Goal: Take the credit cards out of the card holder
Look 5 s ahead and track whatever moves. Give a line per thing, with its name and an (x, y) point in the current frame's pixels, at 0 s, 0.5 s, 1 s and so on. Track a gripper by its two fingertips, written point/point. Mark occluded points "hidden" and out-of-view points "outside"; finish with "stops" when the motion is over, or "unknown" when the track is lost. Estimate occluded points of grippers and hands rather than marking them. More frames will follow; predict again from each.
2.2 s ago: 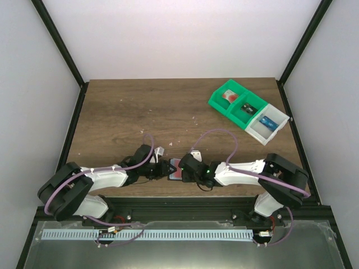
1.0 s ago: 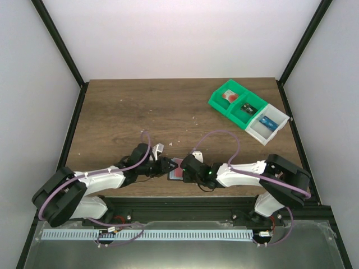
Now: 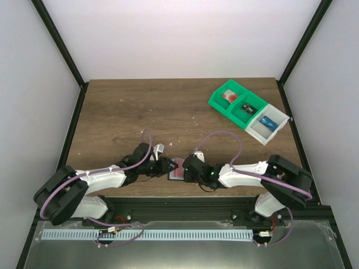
red and white credit card: (179, 168) (179, 168) (179, 167) (180, 167) (182, 167) (188, 168) (191, 169) stops
robot's left gripper: (174, 167)/(178, 164) (175, 168)/(180, 165) (177, 169)/(181, 166) (178, 169)/(183, 167) (181, 167)/(184, 166) (191, 168)/(194, 166) (186, 168)/(192, 166) (182, 169)/(187, 167) (182, 169)/(187, 167) (185, 169)/(188, 168) (188, 169)/(188, 169)
robot's right gripper: (187, 171)/(187, 171) (187, 171)/(187, 171) (187, 171)/(187, 171) (188, 169)/(191, 169) (191, 169)/(193, 169) (195, 164)/(198, 165) (196, 166)/(199, 166) (197, 167)/(198, 167) stops

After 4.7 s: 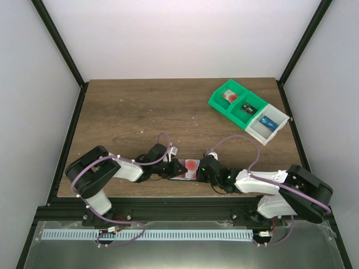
red and white credit card: (191, 169) (191, 169) (185, 168) (177, 166) (174, 165) (179, 172) (182, 183) stops
robot's left gripper: (187, 169)/(188, 169) (187, 169)/(187, 169) (181, 168)/(181, 168) (174, 167)/(174, 167) (169, 161)/(169, 161) (173, 176)/(173, 176) (176, 183)/(176, 183) stops
robot's right gripper: (197, 170)/(198, 170) (197, 170)/(198, 170) (197, 170)/(198, 170) (197, 171)/(198, 171) (194, 163)/(199, 162) (199, 165)/(203, 160) (192, 172)/(197, 167) (181, 173)/(183, 169) (181, 174)/(183, 170) (182, 175)/(184, 171) (183, 174)/(183, 174)

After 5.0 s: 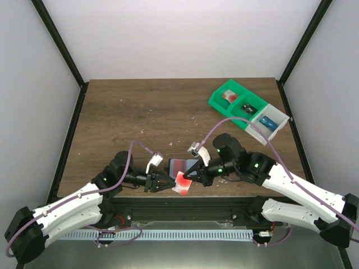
red and white credit card: (182, 183) (196, 147) (221, 112) (230, 98) (229, 96) (229, 96) stops
robot's left gripper: (176, 180)/(176, 184) (163, 153)/(173, 162) (150, 144)/(166, 152) (149, 144)/(165, 153) (149, 144)/(164, 154) (147, 143)/(162, 153) (145, 142)/(161, 152) (145, 142)/(161, 152) (144, 142)/(161, 151) (153, 147)/(166, 152) (163, 158)/(174, 159)
robot's right gripper: (183, 174)/(183, 174) (194, 139)/(194, 139) (229, 107)/(229, 107) (240, 91)/(240, 91) (240, 86)/(240, 86) (237, 87)/(237, 87) (238, 85)/(238, 86) (237, 82)/(240, 87) (238, 72)/(244, 81) (215, 112)/(222, 116) (204, 150)/(210, 152)

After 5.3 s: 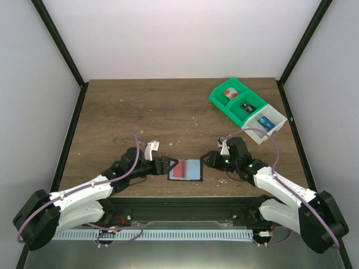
robot's left gripper: (168, 160)/(178, 160) (170, 166)/(180, 165) (170, 166)/(180, 165) (171, 165)/(181, 164) (173, 167)/(182, 165) (174, 167)/(183, 165) (173, 168)/(183, 165) (174, 168)/(185, 166) (176, 167)/(185, 165) (178, 166)/(187, 164) (179, 166)/(188, 164)
robot's right gripper: (201, 157)/(206, 159) (190, 169)/(195, 170) (180, 166)/(185, 167) (182, 167)/(186, 168) (183, 168)/(186, 169) (183, 168)/(186, 169) (183, 168)/(186, 169) (183, 168)/(186, 169) (183, 168)/(186, 169) (185, 169)/(188, 169) (188, 168)/(189, 168)

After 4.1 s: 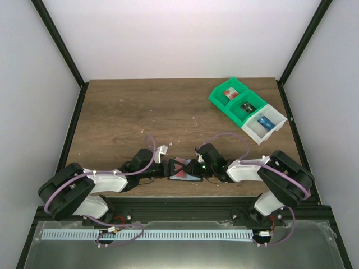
red and white credit card: (180, 168) (181, 167) (183, 167) (184, 167) (190, 168) stops
robot's left gripper: (176, 167)/(186, 165) (178, 166)/(187, 164) (180, 166)/(189, 164) (183, 166)/(192, 163) (188, 166)/(196, 165) (181, 166)/(188, 164) (182, 168)/(188, 166) (183, 168)/(188, 167) stops
robot's right gripper: (184, 168)/(186, 169) (186, 169)/(189, 169) (188, 167)/(190, 168) (195, 167)/(196, 168) (200, 164)/(202, 165) (197, 168)/(199, 168) (196, 170)/(198, 171) stops

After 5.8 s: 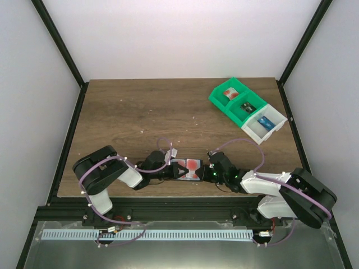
red and white credit card: (192, 169) (190, 169) (187, 169) (181, 168) (183, 173) (185, 182) (186, 186) (186, 187) (187, 185) (191, 163) (215, 119)
robot's left gripper: (189, 169)/(189, 169) (187, 170)/(187, 170) (183, 170)/(183, 170) (177, 169)/(177, 169) (179, 173)/(179, 173) (181, 183)/(181, 183) (181, 185)/(181, 185) (181, 186)/(181, 186) (181, 185)/(181, 186) (169, 155)/(178, 165) (156, 150)/(168, 160)
robot's right gripper: (195, 170)/(197, 171) (196, 171)/(197, 171) (196, 171)/(198, 171) (197, 171)/(199, 172) (192, 159)/(197, 156) (190, 174)/(193, 171) (189, 179)/(190, 178) (188, 178)/(189, 177) (188, 176)/(188, 176) (195, 153)/(195, 153) (223, 110)/(223, 110)

